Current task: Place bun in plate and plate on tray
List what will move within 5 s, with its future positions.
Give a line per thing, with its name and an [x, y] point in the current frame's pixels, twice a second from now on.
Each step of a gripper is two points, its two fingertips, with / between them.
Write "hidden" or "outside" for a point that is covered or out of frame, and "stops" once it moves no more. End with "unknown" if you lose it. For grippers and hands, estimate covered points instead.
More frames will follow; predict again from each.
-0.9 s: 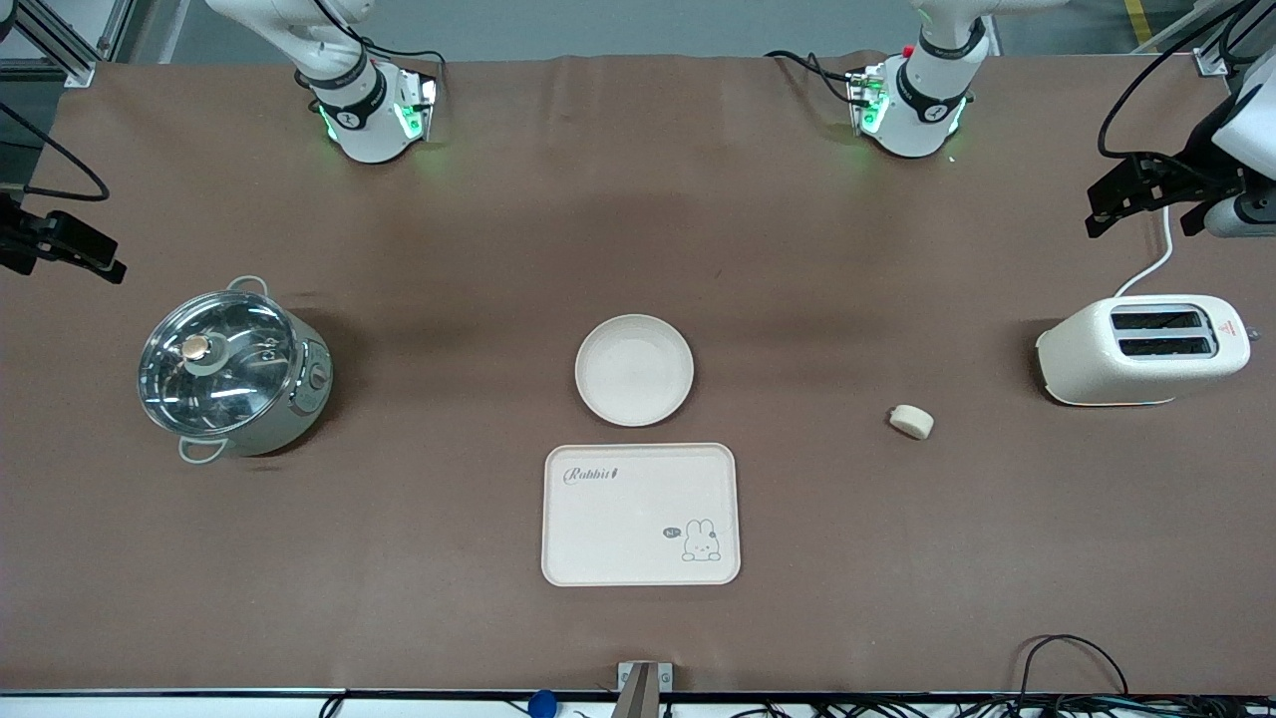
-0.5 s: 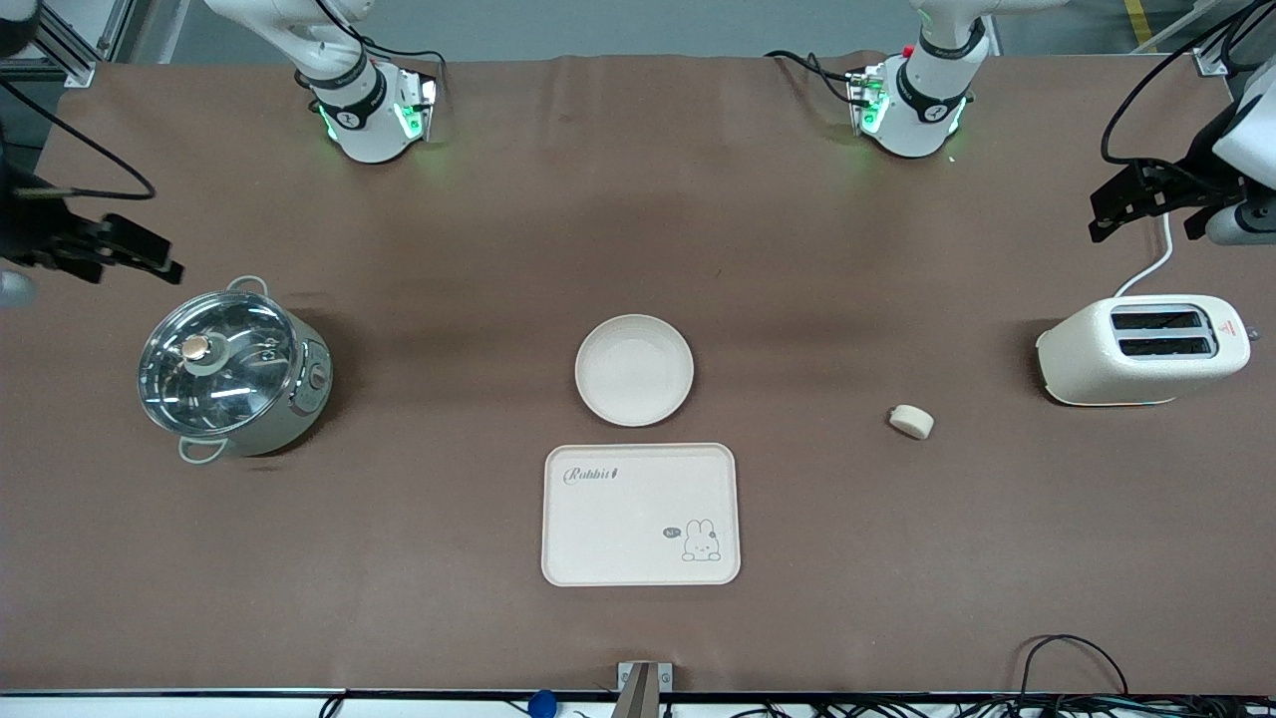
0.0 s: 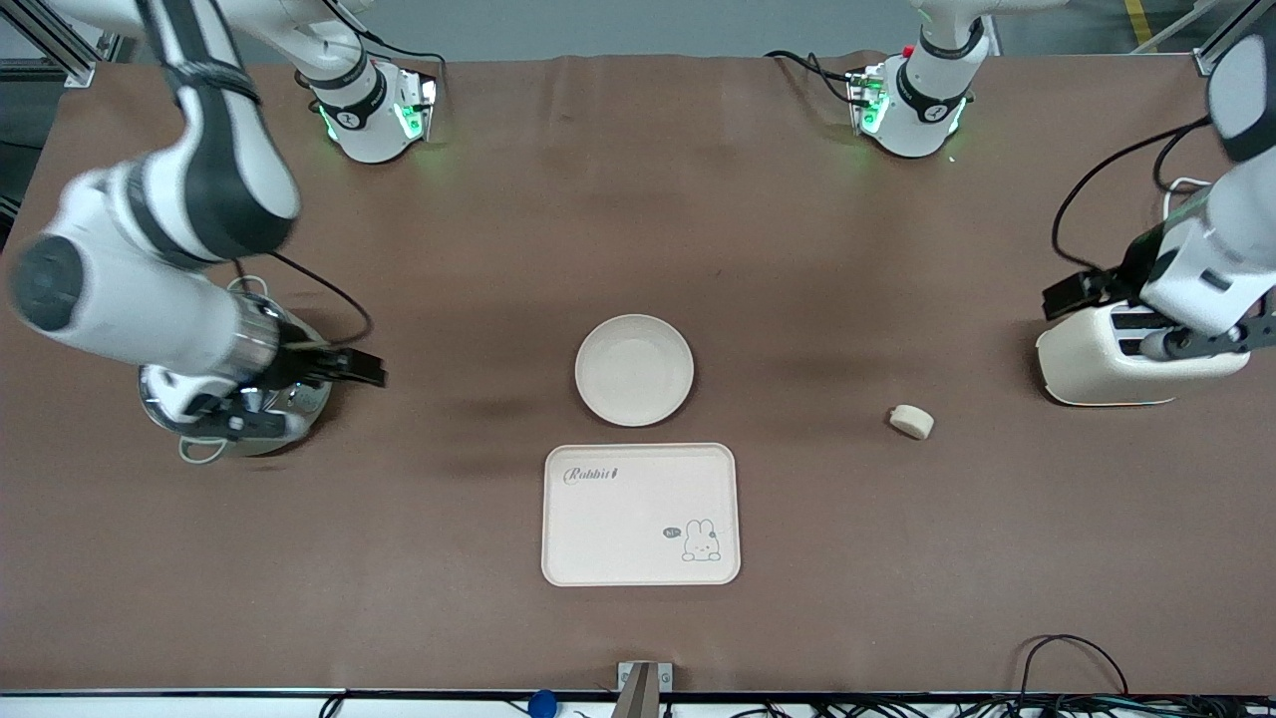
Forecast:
small white bun: [911, 421] [911, 421] [911, 421] [911, 421] [908, 421] [830, 411] [784, 405] hidden [658, 373] stops
robot's left gripper: [1049, 315]/[1123, 302] [985, 387]/[1041, 361] [917, 432]/[959, 398] [902, 436]/[940, 403] [906, 435]/[924, 417] [834, 436]/[847, 420] [728, 404]/[740, 388] [666, 385]/[678, 369] [648, 384]/[669, 358] [735, 429]/[772, 385] [886, 413]/[941, 375]
robot's right gripper: [322, 380]/[382, 380] [462, 378]/[517, 380] [527, 362]/[577, 366] [544, 364]/[592, 370] [543, 365]/[591, 372] [550, 361]/[598, 369] [570, 343]/[618, 350] [558, 349]/[606, 362] [552, 357]/[599, 370] [562, 365]/[597, 374] [575, 369]/[581, 371]

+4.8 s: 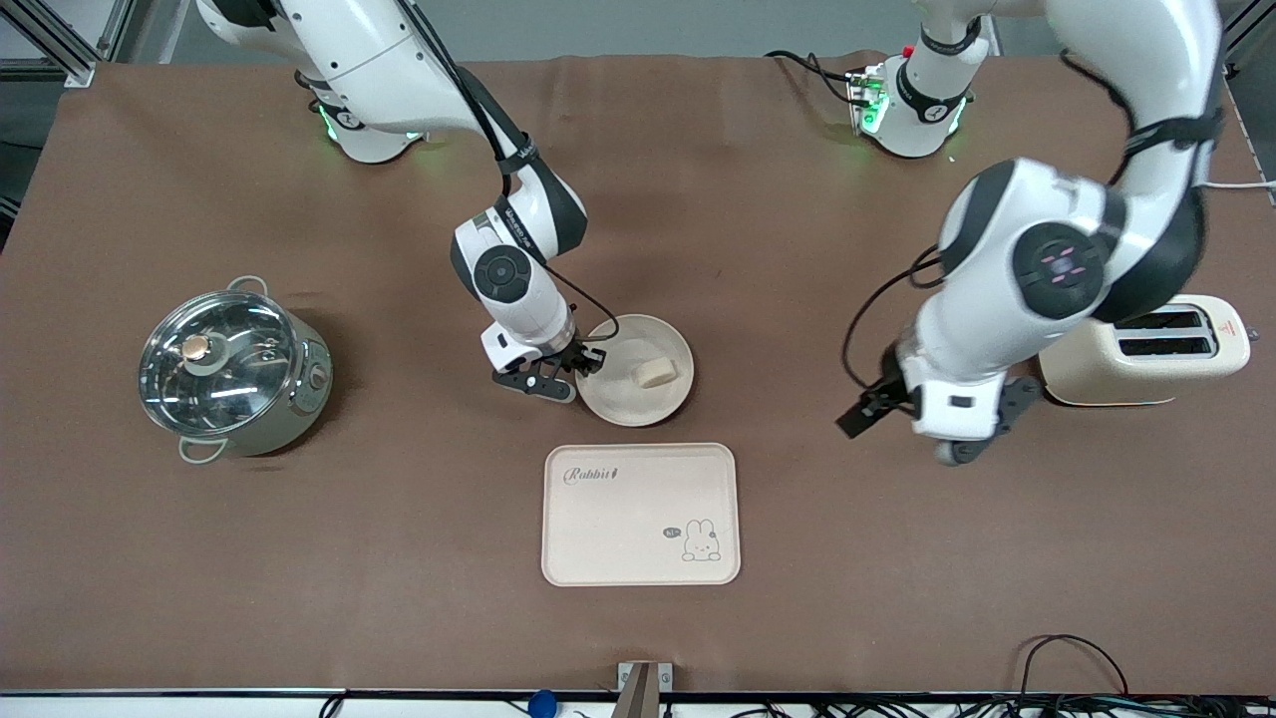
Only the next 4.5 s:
small white bun: [658, 373] [663, 390] [656, 439] [633, 530] [651, 524] [662, 523] stops
round cream plate: [634, 369] [636, 388] [630, 435] [607, 524] [625, 519] [636, 517] stops
robot's left gripper: [844, 424]/[891, 381] [992, 368]/[1066, 346] [1090, 274]/[1181, 265] [1100, 230]/[1190, 225] [1088, 232]/[1177, 227] [1086, 233]/[1175, 233] [1099, 231]/[1189, 232] [1096, 222]/[1186, 223] stops
robot's right gripper: [569, 368]/[587, 372] [579, 370]/[581, 371] [573, 410]/[576, 411] [556, 490]/[558, 492] [584, 482]/[586, 483] [574, 484]/[591, 493] [536, 469]/[579, 494] [377, 436]/[431, 464] [121, 320]/[185, 337] [4, 226]/[85, 237]

